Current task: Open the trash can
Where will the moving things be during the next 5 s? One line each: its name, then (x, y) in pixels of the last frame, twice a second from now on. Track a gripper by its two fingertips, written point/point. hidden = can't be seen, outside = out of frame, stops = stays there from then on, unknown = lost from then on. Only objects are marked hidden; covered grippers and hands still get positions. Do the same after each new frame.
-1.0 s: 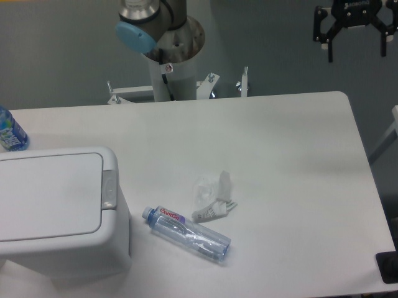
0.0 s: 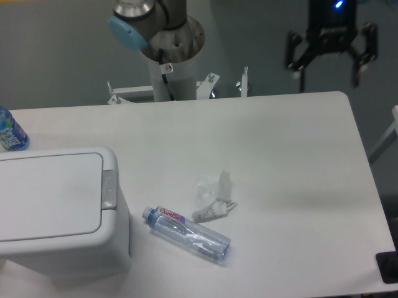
white trash can lid: (49, 196) (49, 196) (49, 196) (49, 196) (49, 196) (49, 196) (49, 196) (49, 196) (49, 196) (49, 196) (39, 196)
gripper: (358, 81)/(307, 87) (276, 144)/(227, 146) (213, 169)/(164, 169) (176, 195)/(126, 195) (165, 199)/(115, 198) (162, 203)/(112, 202) (160, 204)/(111, 203) (160, 205)/(111, 204) stops

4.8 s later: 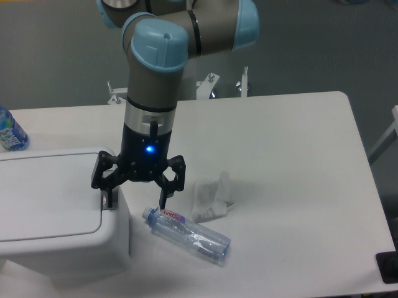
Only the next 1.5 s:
white trash can lid: (49, 196) (18, 195) (2, 195) (3, 196)
gripper: (160, 207)/(111, 206) (160, 208)/(112, 207) (186, 194)/(133, 195) (265, 172)/(216, 178)

